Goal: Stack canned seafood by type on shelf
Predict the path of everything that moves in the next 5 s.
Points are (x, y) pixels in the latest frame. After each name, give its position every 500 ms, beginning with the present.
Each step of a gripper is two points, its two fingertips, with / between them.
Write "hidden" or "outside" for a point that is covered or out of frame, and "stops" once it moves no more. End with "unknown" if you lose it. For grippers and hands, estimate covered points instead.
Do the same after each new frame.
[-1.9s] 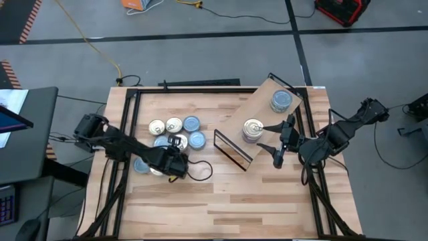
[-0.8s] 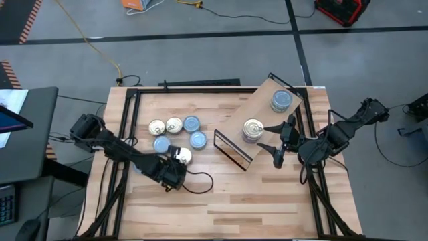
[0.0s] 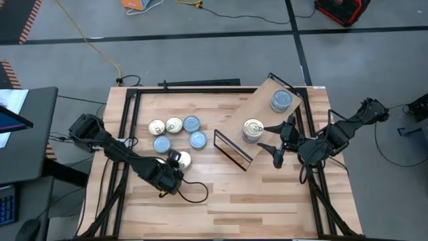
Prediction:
silver-lidded can with blue label: (182, 161) (185, 156) (183, 160) (179, 166) (184, 169) (191, 166) (192, 164) (192, 163) (192, 163) (197, 161) (216, 159)
robot's left gripper: (178, 165)/(176, 170) (180, 160)/(178, 162) (179, 163)/(179, 163) (176, 169)/(176, 169) (176, 176)/(176, 176) (184, 174)/(184, 176) (191, 160)/(196, 173) (191, 157)/(198, 170) (188, 159)/(191, 171) (194, 160)/(194, 168) (214, 156)/(212, 166)

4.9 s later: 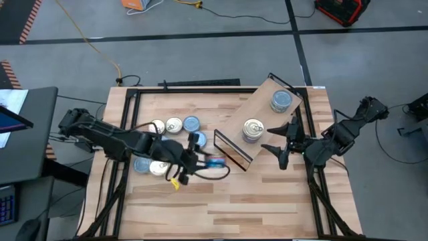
silver-lidded can with blue label: (215, 161) (226, 147) (231, 129) (243, 123) (252, 119) (252, 120) (253, 127) stops
robot's left gripper: (211, 158)/(209, 168) (222, 141)/(220, 150) (226, 124)/(225, 134) (236, 124)/(234, 130) (250, 114)/(246, 120) (249, 116)/(244, 120) (250, 123)/(245, 126) stops
robot's right gripper: (261, 145)/(267, 130) (263, 145)/(269, 130) (268, 142)/(274, 125) (269, 140)/(275, 123) (274, 132)/(281, 116) stops

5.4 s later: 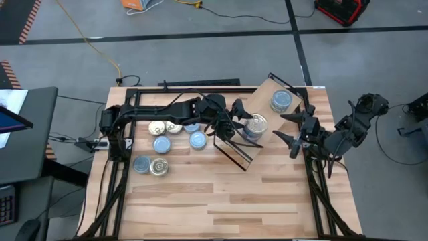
light blue can: (198, 141) (198, 141) hidden (198, 141) (198, 141) (198, 141) (198, 141) (198, 140) (193, 149) (196, 149) (197, 148)
robot's left gripper: (252, 118)/(244, 126) (250, 115)/(243, 123) (232, 126)/(227, 137) (206, 159)/(203, 168) (191, 164)/(189, 172) (196, 154)/(195, 161) (197, 143)/(196, 150) (193, 144)/(192, 147) (188, 154)/(188, 154) (193, 162)/(192, 162) (194, 142)/(194, 154)
robot's right gripper: (273, 132)/(280, 116) (273, 132)/(280, 116) (270, 147)/(275, 130) (260, 185)/(263, 167) (250, 189)/(255, 171) (250, 190)/(254, 171) (250, 191)/(254, 173) (249, 190)/(254, 172) (249, 190)/(254, 172) (249, 190)/(253, 172) (245, 192)/(250, 174)

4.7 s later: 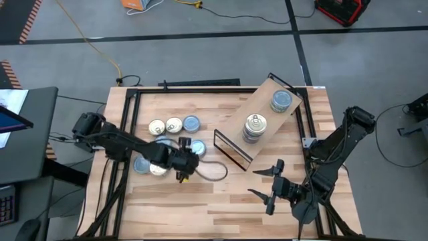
light blue can: (197, 149) (197, 148) (197, 149) (200, 153) (203, 157) (205, 159) (205, 159) (205, 159) (204, 163) (201, 178) (200, 177)
robot's left gripper: (194, 155)/(194, 159) (197, 141)/(196, 154) (197, 141)/(197, 150) (193, 125)/(194, 134) (193, 150)/(191, 158) (199, 142)/(198, 151) (201, 150)/(198, 159) (205, 157)/(202, 166) (206, 161)/(203, 169) (204, 175)/(200, 184) (189, 162)/(188, 171)
robot's right gripper: (249, 190)/(253, 172) (237, 193)/(241, 176) (217, 197)/(220, 180) (211, 190)/(215, 174) (212, 192)/(214, 177) (217, 186)/(221, 172) (215, 184)/(219, 171) (218, 193)/(221, 179) (218, 196)/(221, 181) (216, 198)/(219, 183) (210, 198)/(213, 183)

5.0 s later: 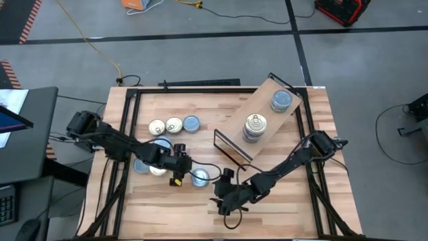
light blue can: (200, 177) (201, 178) (202, 178) (202, 179) (203, 180) (206, 179) (210, 176) (234, 178) stops
robot's left gripper: (189, 162)/(188, 171) (193, 167)/(191, 176) (190, 173)/(188, 182) (193, 172)/(192, 181) (195, 177)/(193, 186) (201, 174)/(199, 183) (201, 177)/(199, 186) (207, 175)/(204, 185) (212, 179)/(210, 190) (215, 176)/(213, 186) (214, 176)/(213, 186)
robot's right gripper: (210, 198)/(213, 183) (211, 191)/(215, 177) (210, 189)/(213, 175) (209, 186)/(212, 173) (204, 186)/(207, 172) (194, 181)/(198, 166) (199, 182)/(203, 167) (224, 194)/(227, 178) (241, 201)/(244, 186) (239, 190)/(240, 180) (240, 187)/(239, 182)

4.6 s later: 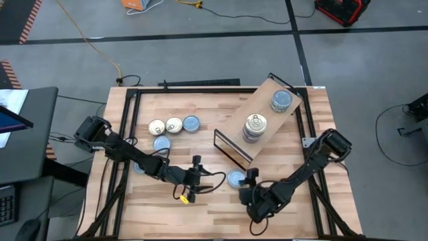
light blue can: (237, 179) (237, 180) (237, 181) (234, 188) (232, 193) (232, 193) (231, 194) (230, 194) (230, 189) (235, 170) (229, 168)
robot's left gripper: (215, 176)/(213, 186) (214, 176)/(212, 186) (214, 177)/(213, 187) (221, 181)/(219, 191) (218, 187)/(216, 197) (221, 185)/(220, 194) (229, 184)/(229, 192) (226, 180)/(226, 185) (223, 183)/(223, 184) (219, 175)/(219, 175) (219, 172)/(219, 176)
robot's right gripper: (239, 188)/(239, 179) (240, 188)/(239, 184) (241, 191)/(241, 189) (240, 202)/(239, 200) (227, 198)/(227, 195) (248, 193)/(250, 185) (256, 196)/(260, 184) (256, 196)/(259, 184) (251, 198)/(254, 187) stops

